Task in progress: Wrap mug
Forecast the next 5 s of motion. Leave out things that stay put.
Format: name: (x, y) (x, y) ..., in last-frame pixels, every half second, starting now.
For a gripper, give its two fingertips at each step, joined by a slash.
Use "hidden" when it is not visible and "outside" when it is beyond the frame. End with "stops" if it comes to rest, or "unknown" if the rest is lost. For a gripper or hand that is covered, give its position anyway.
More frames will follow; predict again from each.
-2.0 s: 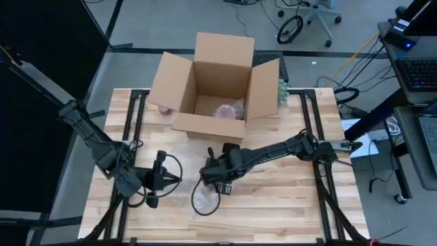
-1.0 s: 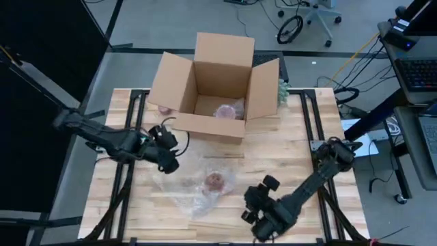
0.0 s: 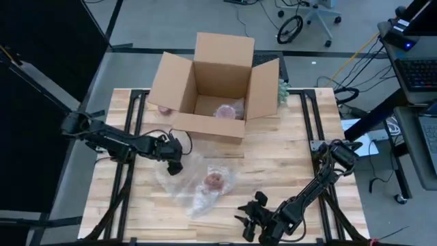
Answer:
clear bubble wrap sheet: (196, 180) (197, 179) (202, 180) (208, 179) (216, 176) (218, 177) (217, 179) (215, 181) stops
left gripper: (169, 143)/(167, 144) (172, 142)/(171, 143) (190, 147)/(189, 149) (203, 158)/(203, 160) (212, 167)/(212, 169) (217, 175)/(217, 177) (220, 183)/(220, 185) (220, 187)/(220, 189) (219, 190)/(219, 192) stops
right gripper: (238, 208)/(234, 216) (238, 208)/(234, 216) (237, 206)/(234, 214) (237, 205)/(233, 213) (235, 203)/(232, 210) (230, 192)/(225, 200) (228, 189)/(223, 196) (230, 179)/(225, 186) (233, 165)/(228, 175) (244, 159)/(237, 172) (236, 165)/(230, 178)

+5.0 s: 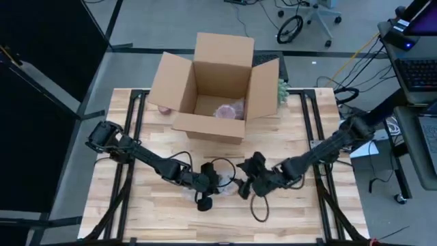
clear bubble wrap sheet: (212, 184) (214, 184) (215, 184) (219, 184) (220, 184) (220, 184) (221, 185) (222, 186) (221, 186) stops
right gripper: (236, 165)/(230, 178) (230, 168)/(225, 181) (223, 171)/(221, 184) (221, 172)/(219, 184) (222, 174)/(221, 185) (221, 175)/(220, 184) (219, 176)/(218, 183) (217, 177)/(217, 182) (219, 177)/(219, 181) (223, 176)/(223, 180) (227, 176)/(226, 180)

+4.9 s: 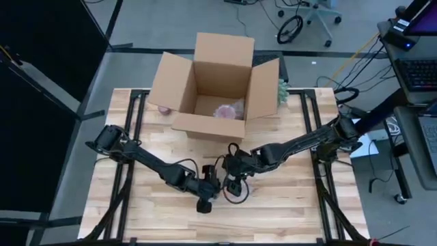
left gripper: (222, 189)/(221, 191) (224, 190)/(223, 192) (225, 191)/(224, 194) (227, 193)/(226, 195) (227, 193)/(226, 195) (224, 193)/(224, 195) (218, 190)/(218, 193) (201, 180)/(199, 187) (196, 179)/(194, 186) (205, 185)/(204, 191) (210, 188)/(209, 193)
right gripper: (226, 175)/(225, 179) (229, 179)/(228, 183) (231, 184)/(230, 187) (234, 188)/(233, 191) (228, 186)/(227, 189) (221, 186)/(221, 188) (218, 187)/(218, 190) stops

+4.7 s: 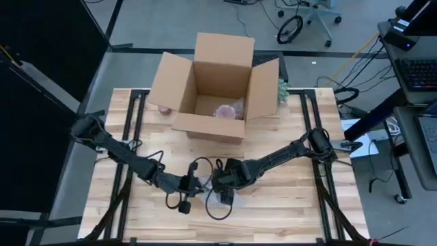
left gripper: (209, 187)/(208, 193) (211, 188)/(210, 193) (212, 190)/(211, 193) (214, 191)/(213, 193) stops

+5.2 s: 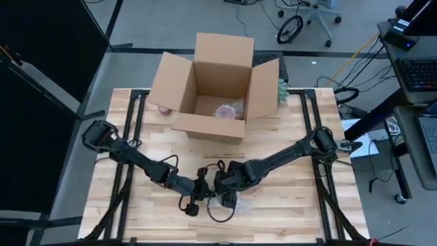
left gripper: (216, 193)/(215, 195) (216, 194)/(216, 196) (216, 194)/(216, 196) (216, 193)/(215, 195) (216, 193)/(216, 195) (210, 185)/(209, 187) (208, 176)/(207, 181) (212, 170)/(211, 181) (215, 172)/(214, 182) (217, 177)/(216, 183) (219, 181)/(218, 184)
right gripper: (216, 191)/(216, 194) (219, 191)/(219, 194) (219, 193)/(219, 195) (217, 194)/(217, 197) (221, 193)/(221, 195) (221, 194)/(221, 196) (221, 194)/(221, 197) (221, 194)/(221, 197) (221, 194)/(221, 197) (224, 193)/(224, 197) (226, 193)/(227, 197)

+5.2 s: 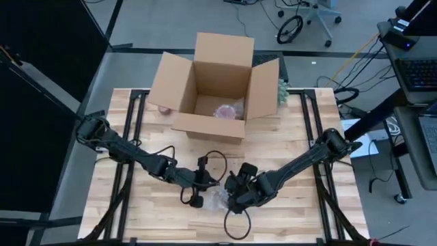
pink mug: (225, 200) (225, 201) hidden hidden hidden hidden hidden hidden hidden (231, 208) (231, 208)
clear bubble wrap sheet: (226, 200) (225, 203) (226, 204) (227, 204) (227, 205) (227, 205) (227, 206) (228, 207) (229, 208) stops
left gripper: (220, 182)/(219, 184) (223, 192)/(222, 194) (227, 196)/(226, 198) (227, 196)/(226, 198) (226, 196)/(225, 198) (223, 194)/(223, 196) (217, 191)/(216, 193) (211, 188)/(210, 190) (207, 186)/(206, 188) stops

